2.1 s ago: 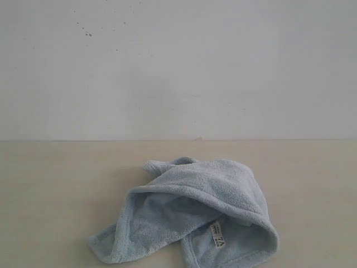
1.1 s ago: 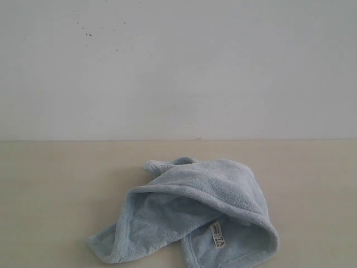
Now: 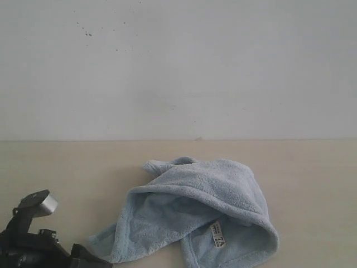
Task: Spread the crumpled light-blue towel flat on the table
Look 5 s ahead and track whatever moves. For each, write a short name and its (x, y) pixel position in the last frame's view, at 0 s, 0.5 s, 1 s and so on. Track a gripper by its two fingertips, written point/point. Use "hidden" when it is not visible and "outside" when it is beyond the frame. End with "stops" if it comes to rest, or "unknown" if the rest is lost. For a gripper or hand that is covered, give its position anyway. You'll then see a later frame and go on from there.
light-blue towel: (196, 213) (196, 213) (196, 213) (196, 213) (196, 213) (196, 213) (196, 213) (196, 214) (194, 219) (186, 228) (183, 227)
robot's left gripper: outside (88, 237)/(110, 246) (104, 251)/(111, 253) outside (73, 236)/(75, 237) (76, 228)/(97, 232) (91, 240)/(110, 245) (103, 245)/(114, 247) outside outside (73, 260)/(75, 261)
robot's right gripper: outside (258, 187)/(286, 181) (260, 192)/(288, 185) (261, 195)/(289, 188) (261, 196)/(289, 188) (260, 196)/(288, 189) (259, 193)/(287, 187) (259, 193)/(287, 187) (259, 193)/(287, 187) (265, 220)/(292, 208) outside

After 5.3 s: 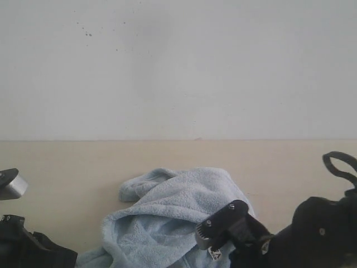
light-blue towel: (181, 227) (179, 227) (174, 224) (213, 234) (283, 242) (298, 243) (298, 243) (298, 243) (298, 243) (298, 242) (284, 234)
robot's left gripper: (73, 261)/(75, 261) (73, 261)/(75, 261) (72, 255)/(74, 255) (38, 206)/(40, 206) outside (55, 243)/(75, 250) (148, 253)/(167, 262) (199, 251)/outside (224, 266)/outside outside (215, 240)/(217, 242)
robot's right gripper: outside outside outside (319, 261)/(320, 259) outside outside outside outside outside outside outside

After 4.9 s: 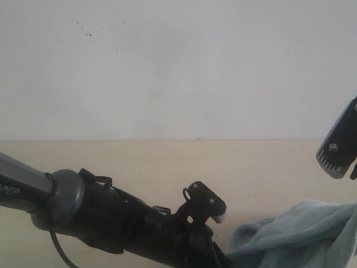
light-blue towel: (298, 241) (226, 205) (172, 183) (197, 221) (219, 252) (224, 256) (229, 260) (229, 260) (229, 260) (229, 258) (226, 262)
robot's left gripper: (230, 266)/(232, 267) (113, 119)/(115, 120) (20, 49)/(23, 51) (32, 103)/(35, 105) (99, 195)/(123, 221) (83, 183)/(104, 202) (68, 235)/(92, 253) outside outside outside (58, 232)/(61, 234)

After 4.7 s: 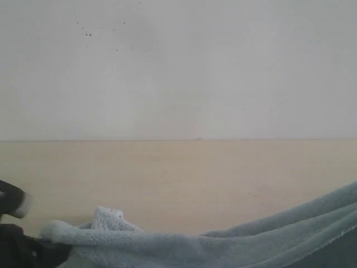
light-blue towel: (229, 257) (224, 265) (219, 266) (192, 262) (178, 256) (218, 252) (229, 254) stops
robot's left gripper: (64, 248)/(68, 250) (76, 250)/(78, 253) (71, 237)/(74, 239) (94, 247)/(96, 250) (74, 188)/(74, 192) (33, 228)/(36, 231) (55, 227)/(82, 241) (45, 220)/(75, 234) (86, 236)/(113, 253) (101, 244)/(125, 260) (112, 253)/(124, 261)
robot's right gripper: outside outside outside outside outside outside (328, 152)/(329, 151) (304, 148)/(305, 147) (297, 158)/(298, 157) (291, 155)/(292, 154) (290, 155)/(291, 154)

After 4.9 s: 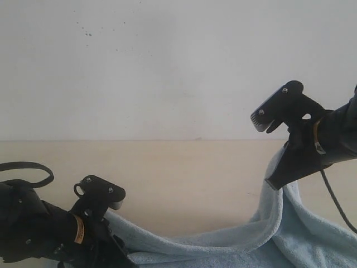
light-blue towel: (229, 252) (229, 252) (229, 252) (229, 252) (229, 252) (226, 251) (224, 242) (245, 236) (253, 235) (255, 237) (257, 237)
robot's left gripper: (110, 251)/(126, 260) (107, 251)/(109, 253) (98, 237)/(118, 252) (107, 248)/(124, 260) (110, 258)/(113, 260) (94, 222)/(96, 223) (26, 187)/(28, 189) outside outside/(9, 236) (31, 220)/(57, 222) (43, 243)/(67, 244)
robot's right gripper: (290, 155)/(291, 154) (291, 155)/(292, 154) (290, 155)/(291, 154) (287, 154)/(288, 153) (286, 154)/(287, 153) (289, 153)/(291, 152) (315, 134)/(316, 133) outside outside outside outside

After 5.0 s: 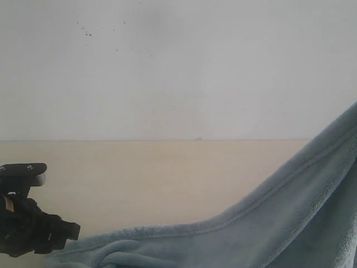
light-blue towel: (257, 237) (257, 237) (257, 237) (257, 236) (239, 232) (212, 237) (190, 225) (187, 223) (191, 232) (194, 239) (201, 237)
robot's left gripper: (43, 243)/(67, 244) (38, 247)/(61, 247) (39, 259)/(64, 258) (55, 253)/(58, 253) (40, 221)/(43, 221) outside outside outside outside outside outside
robot's right gripper: outside outside outside outside outside outside outside outside outside (349, 183)/(350, 182) (307, 136)/(308, 136)

